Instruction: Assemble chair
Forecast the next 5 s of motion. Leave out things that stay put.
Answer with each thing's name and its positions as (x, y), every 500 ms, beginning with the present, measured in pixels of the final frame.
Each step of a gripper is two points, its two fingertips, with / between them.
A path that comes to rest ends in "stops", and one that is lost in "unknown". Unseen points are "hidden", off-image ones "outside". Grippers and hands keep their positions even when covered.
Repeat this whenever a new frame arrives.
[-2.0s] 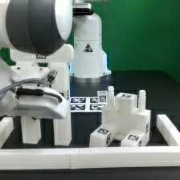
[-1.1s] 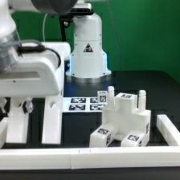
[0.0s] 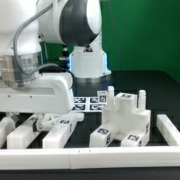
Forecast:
white chair back: (45, 128) (44, 127) (44, 127) (44, 127) (44, 127) (45, 127) (54, 90) (84, 65) (97, 67) (119, 71) (130, 71)
gripper: (20, 129)/(33, 130) (21, 132)/(33, 132) (20, 132)/(33, 133) (17, 131)/(43, 133) (18, 133)/(44, 135) (25, 133)/(37, 134) (24, 103)/(36, 102) (60, 66)/(73, 65) (72, 71)/(84, 71) (95, 71)/(108, 73) (107, 72)/(120, 74)

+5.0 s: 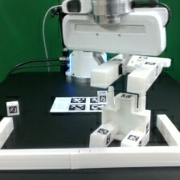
white chair back: (130, 71) (129, 78) (129, 81) (128, 90) (127, 92) (129, 96) (131, 99) (132, 101) stops
white chair seat with legs: (123, 121) (123, 121) (123, 121) (123, 121) (123, 122) (126, 122) (129, 122) (131, 123) stops
gripper: (107, 72)/(120, 74) (106, 79)/(119, 81) (106, 82)/(118, 84) (106, 89)/(119, 90) (104, 93)/(117, 94) (93, 93)/(121, 96) (95, 88)/(124, 91) (95, 86)/(125, 89) (93, 80)/(122, 81) (92, 72)/(121, 72) (93, 72)/(118, 72)

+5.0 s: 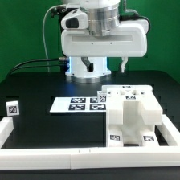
white cube nut: (103, 97) (103, 97) (103, 97) (103, 97) (103, 97) (103, 97) (99, 91) (95, 83) (86, 84) (78, 84) (73, 85)
gripper: (93, 72)/(118, 72) (92, 75)/(117, 74) (91, 80)/(114, 81) (93, 86)/(115, 87) (91, 92)/(112, 94) (89, 97)/(110, 99) (96, 98)/(105, 99) (91, 87)/(100, 87) (79, 81)/(89, 81) (74, 83)/(84, 83) (67, 86)/(78, 86)

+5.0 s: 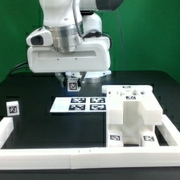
white cube nut: (73, 85) (64, 95) (55, 106) (56, 112) stops
gripper: (67, 86)/(78, 86) (58, 97)/(68, 97) (47, 110)/(58, 111) (41, 110)/(63, 111) (42, 111)/(66, 112) (41, 111)/(65, 112) (41, 111)/(65, 112) (41, 110)/(66, 111) (43, 112)/(69, 112) (46, 109)/(70, 110) (47, 110)/(71, 112)

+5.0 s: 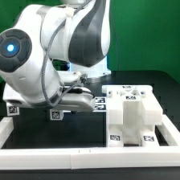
white cube nut: (57, 113) (57, 113) (57, 113) (54, 111) (55, 82) (70, 70) (78, 66) (70, 74) (64, 82) (59, 93) (51, 98)
gripper: (47, 110)/(71, 112) (46, 108)/(69, 111) (44, 109)/(66, 114) (50, 110)/(59, 112) (50, 84)/(61, 84) (60, 76)/(73, 76) (75, 66)/(88, 66) (66, 71)/(79, 71) (59, 85)/(71, 84) (53, 95)/(65, 95) (47, 99)/(59, 100)

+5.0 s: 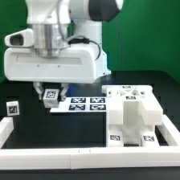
white cube nut: (51, 98) (53, 100) (55, 104) (56, 108) (57, 113) (57, 114) (57, 114) (57, 114) (57, 114) (59, 106) (66, 88)
gripper: (47, 99)/(59, 100) (46, 103)/(57, 103) (52, 101)/(63, 101) (53, 110)/(63, 111) (53, 111)/(62, 112) (49, 113)/(63, 115) (44, 109)/(68, 111) (45, 106)/(68, 109) (44, 113)/(67, 116) (49, 114)/(59, 116) (60, 89)/(71, 90)

